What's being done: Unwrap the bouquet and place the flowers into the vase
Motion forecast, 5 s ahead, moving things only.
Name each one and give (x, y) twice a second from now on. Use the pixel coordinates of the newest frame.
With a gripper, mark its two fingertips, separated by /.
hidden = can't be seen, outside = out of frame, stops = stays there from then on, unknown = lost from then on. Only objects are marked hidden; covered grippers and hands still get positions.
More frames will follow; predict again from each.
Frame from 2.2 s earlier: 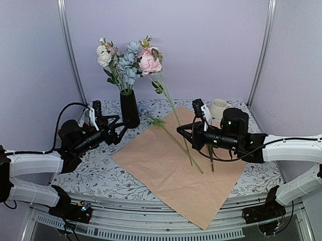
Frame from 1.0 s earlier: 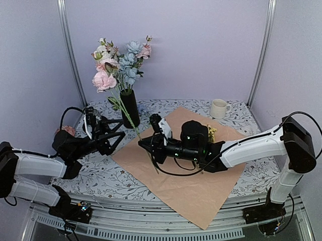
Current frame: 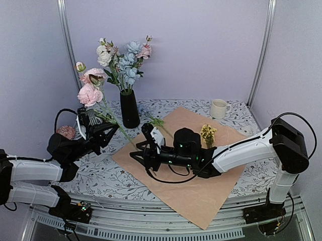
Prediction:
pink peony stem: (107, 110) (109, 111) (112, 111) (113, 111) (106, 89) (97, 60) (93, 42) (101, 46) (97, 42) (97, 44) (110, 58)
robot's left gripper: (117, 125)/(118, 125) (119, 125)/(119, 126) (121, 124)/(121, 124) (122, 124)/(122, 124) (119, 118)/(119, 118) (103, 72)/(103, 72) (98, 52)/(99, 52) (106, 57)/(107, 57) (98, 47)/(98, 47) (103, 51)/(103, 51) (114, 70)/(114, 70)
robot's right gripper: (131, 155)/(136, 147) (145, 156)/(158, 137) (176, 131)/(191, 118) (186, 141)/(201, 127) (188, 139)/(204, 126) (188, 138)/(203, 125) (187, 139)/(203, 126) (187, 140)/(202, 126) (186, 141)/(201, 127) stops

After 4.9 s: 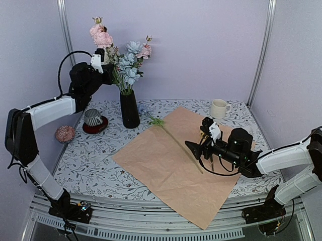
pink peony stem: (109, 55) (114, 71) (113, 78) stops
robot's left gripper: (112, 65)/(113, 65) (119, 84)/(119, 84) (115, 92)/(125, 93) (111, 102)/(124, 104) (107, 120)/(119, 123) (105, 119)/(117, 122) (103, 116)/(115, 119) stops
robot's right gripper: (186, 142)/(200, 128) (185, 143)/(199, 128) (184, 144)/(198, 129) (183, 145)/(197, 130) (183, 146)/(196, 131) stops

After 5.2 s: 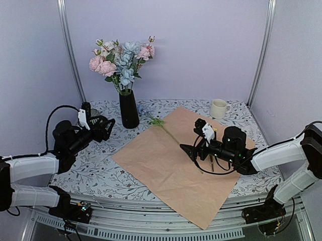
blue flower with light green stem: (166, 132) (166, 132) (166, 132) (166, 132) (166, 132) (166, 132) (166, 132) (166, 132) (167, 130) (173, 116) (179, 97)
robot's right gripper: (181, 146)/(194, 130) (181, 146)/(194, 131) (180, 146)/(193, 130) (180, 146)/(193, 130) (179, 145)/(192, 130) (176, 136)/(190, 127) (179, 145)/(189, 142) (185, 156)/(192, 153) (188, 155)/(190, 155) (192, 147)/(193, 147) (196, 134)/(197, 134)

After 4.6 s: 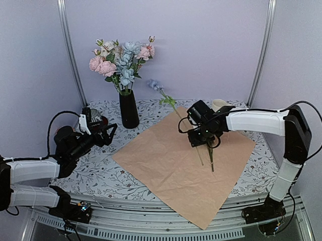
blue flower with light green stem: (175, 111) (181, 88) (186, 58) (173, 61) (163, 62) (152, 66) (141, 75) (130, 85) (124, 88) (120, 86) (111, 83)
robot's left gripper: (104, 122)/(117, 125) (103, 118)/(115, 122) (108, 110)/(117, 116) (118, 106)/(126, 113) (120, 104)/(127, 112) (121, 103)/(127, 110) (131, 103)/(134, 108) (134, 96)/(134, 100) (135, 98)/(135, 98) (131, 97)/(131, 97) (126, 99)/(126, 100)
robot's right gripper: (194, 141)/(194, 141) (197, 129)/(197, 129) (199, 118)/(199, 118) (188, 122)/(188, 122) (178, 129)/(179, 129) (174, 132)/(174, 132) (167, 141)/(167, 141) (160, 149)/(160, 149) (158, 153)/(158, 152) (156, 155)/(162, 145) (164, 147)/(178, 132)

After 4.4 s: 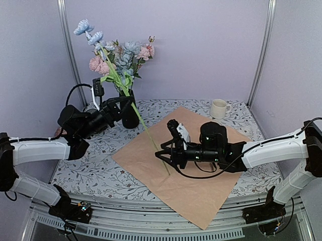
blue flower with light green stem: (122, 86) (114, 83) (105, 80) (98, 74) (97, 54) (96, 38) (99, 37) (104, 38) (117, 51) (118, 61) (116, 68)
robot's left gripper: (133, 97)/(133, 97) (128, 99)/(128, 99) (119, 98)/(119, 98) (108, 87)/(109, 87) (99, 63)/(99, 63) (100, 45)/(101, 45) (96, 39)/(97, 39) (106, 48)/(106, 48) (117, 65)/(117, 65) (120, 78)/(121, 78) (120, 83)/(123, 83)
robot's right gripper: (155, 155)/(160, 147) (161, 149)/(174, 134) (180, 126)/(197, 116) (190, 132)/(208, 123) (191, 135)/(209, 127) (190, 136)/(209, 127) (189, 138)/(208, 129) (189, 139)/(207, 129) (188, 140)/(205, 130) stops

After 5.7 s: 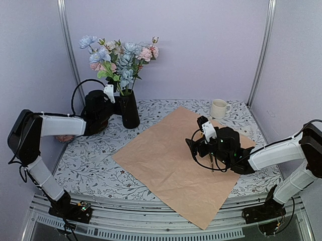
robot's left gripper: (120, 98)/(127, 98) (109, 100)/(119, 101) (100, 74)/(111, 75) (105, 64)/(110, 64) (109, 62)/(109, 62) (104, 69)/(114, 69) (93, 87)/(107, 87) (118, 115)/(130, 118) (132, 112)/(143, 115) (131, 118)/(142, 123) (129, 117)/(140, 122)
robot's right gripper: (186, 140)/(204, 130) (186, 141)/(203, 130) (185, 141)/(202, 130) (185, 141)/(202, 131) (185, 141)/(202, 130) (186, 140)/(203, 130) (189, 134)/(208, 130) (205, 148)/(219, 148) (208, 152)/(219, 152) (210, 156)/(218, 156) (210, 158)/(218, 158)

